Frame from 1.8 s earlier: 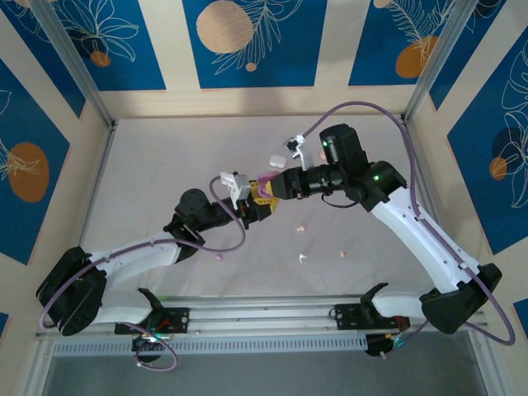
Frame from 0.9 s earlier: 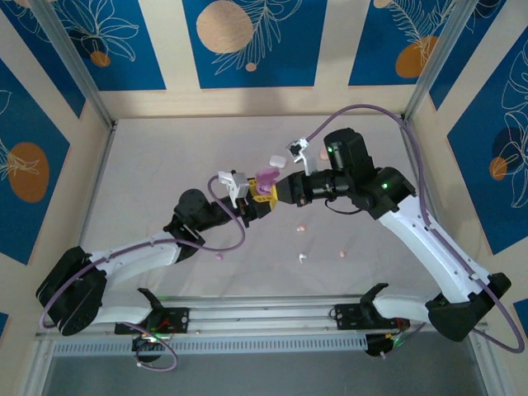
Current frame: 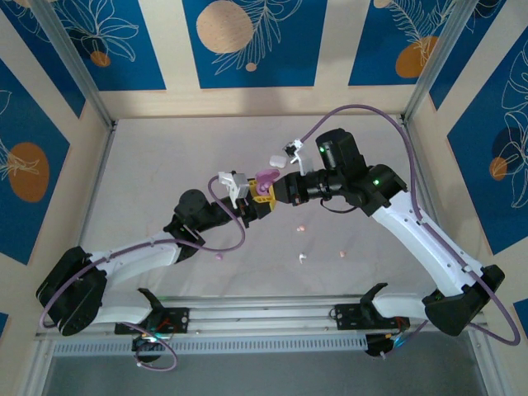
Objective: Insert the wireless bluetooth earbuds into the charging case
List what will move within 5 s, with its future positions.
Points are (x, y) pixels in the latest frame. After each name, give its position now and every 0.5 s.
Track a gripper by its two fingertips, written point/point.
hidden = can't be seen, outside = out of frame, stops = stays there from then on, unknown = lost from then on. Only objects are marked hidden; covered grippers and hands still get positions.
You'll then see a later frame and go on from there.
purple charging case: (266, 182) (266, 183) (266, 184) (266, 184) (264, 182) (240, 176) (215, 177) (191, 179) (191, 179) (194, 179) (206, 177)
purple earbud: (269, 185) (269, 186) (269, 186) (268, 186) (267, 185) (245, 181) (222, 181) (200, 183) (200, 183) (203, 182) (214, 181)
robot's left gripper: (273, 186)/(277, 195) (272, 187)/(277, 196) (272, 187)/(277, 196) (272, 187)/(277, 196) (272, 187)/(277, 196) (249, 178)/(256, 186) (210, 179)/(219, 187) (199, 179)/(209, 188) (198, 179)/(208, 187) (199, 179)/(209, 187) (211, 177)/(220, 186)
robot's right gripper: (270, 191)/(273, 190) (274, 190)/(277, 189) (273, 185)/(276, 184) (270, 185)/(273, 184) (268, 186)/(271, 185) (298, 179)/(306, 179) (250, 230)/(260, 230) (215, 254)/(226, 249) (214, 259)/(224, 252) (226, 256)/(230, 252) (269, 249)/(274, 246)

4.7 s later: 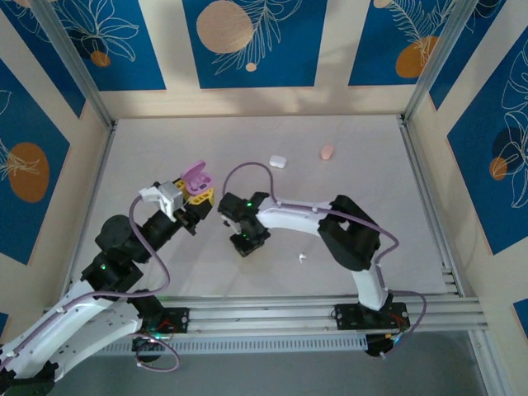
purple charging case: (196, 178) (213, 177) (216, 178) (219, 178) (220, 178) stops
purple earbud: (205, 181) (220, 181) (223, 181) (225, 181) (227, 181) stops
robot's left gripper: (203, 178)/(213, 187) (217, 178)/(226, 186) (222, 178)/(231, 187) (222, 179)/(231, 188) (225, 180)/(234, 188) stops
robot's right gripper: (245, 252)/(250, 248) (269, 248)/(275, 245) (267, 244)/(277, 239) (261, 257)/(272, 253) (268, 251)/(279, 248) (262, 250)/(272, 247) (264, 251)/(274, 248) (268, 246)/(278, 244) (270, 238)/(280, 237) (266, 237)/(274, 236) (268, 238)/(275, 238)

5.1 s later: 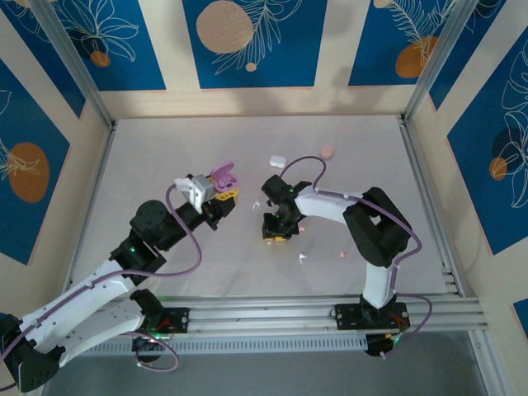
purple charging case: (224, 177) (231, 181) (238, 185) (247, 189) (256, 194) stops
purple earbud: (231, 181) (238, 186) (244, 191) (253, 195) (261, 200) hidden hidden hidden hidden hidden hidden
purple earbud: (270, 242) hidden hidden hidden hidden hidden hidden hidden hidden (256, 198) (255, 198)
robot's left gripper: (228, 179)/(236, 187) (229, 179)/(237, 188) (240, 188)/(248, 196) (257, 195)/(263, 203) (261, 197)/(266, 206) stops
robot's right gripper: (268, 238)/(275, 238) (269, 238)/(274, 238) (284, 212)/(288, 212) (280, 187)/(285, 186) (273, 194)/(278, 192) (270, 194)/(275, 192) (266, 193)/(271, 192) (265, 194)/(270, 192) (265, 195)/(270, 193) stops

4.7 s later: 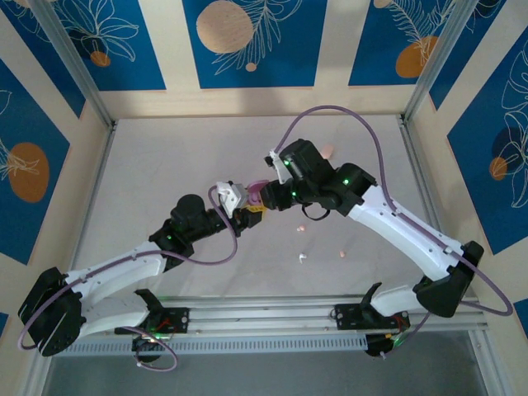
purple charging case: (257, 193) (257, 192) (260, 195) (262, 198) (261, 198) (262, 197) (263, 198) (263, 196) (260, 189) (248, 186) (240, 190)
robot's left gripper: (261, 196)/(267, 205) (261, 195)/(267, 204) (264, 197)/(269, 207) (265, 198)/(270, 208) (262, 196)/(268, 205) (265, 196)/(270, 205) (267, 197)/(272, 206) (265, 195)/(272, 207) (247, 186)/(262, 205) (215, 184)/(238, 200) (214, 187)/(237, 204)
robot's right gripper: (264, 197)/(272, 193) (262, 198)/(271, 194) (282, 174)/(292, 175) (262, 184)/(271, 186) (275, 195)/(284, 198) (268, 192)/(273, 199) (263, 195)/(265, 201) (265, 196)/(266, 199) (269, 183)/(271, 186) (243, 182)/(248, 185) (229, 189)/(234, 191)

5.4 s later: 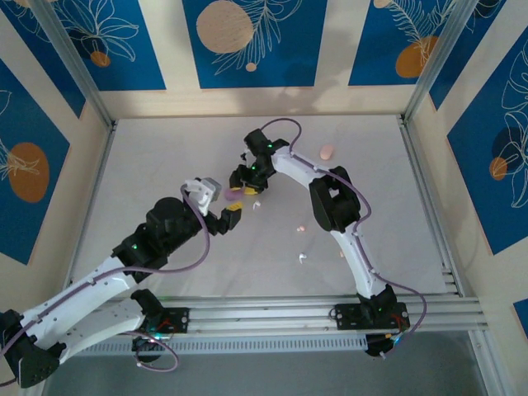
white charging case: hidden hidden (278, 162) (276, 164) (274, 167) (276, 173) (270, 168) (259, 194) (261, 193) stops
robot's left gripper: (216, 186)/(240, 202) (220, 185)/(244, 202) (225, 186)/(248, 203) (226, 187)/(249, 203) (226, 187)/(249, 204) (222, 186)/(245, 200) (213, 184)/(232, 189) (240, 185)/(253, 192) (252, 190)/(261, 195) (259, 192)/(264, 195) (262, 191)/(264, 192)
robot's right gripper: (233, 189)/(245, 192) (265, 159)/(278, 161) (271, 152)/(283, 153) (267, 162)/(279, 161) (265, 169)/(278, 164) (269, 172)/(278, 168) (266, 174)/(274, 164) (261, 200)/(265, 186) (259, 200)/(264, 186) (258, 201)/(262, 187) (262, 202)/(268, 184)

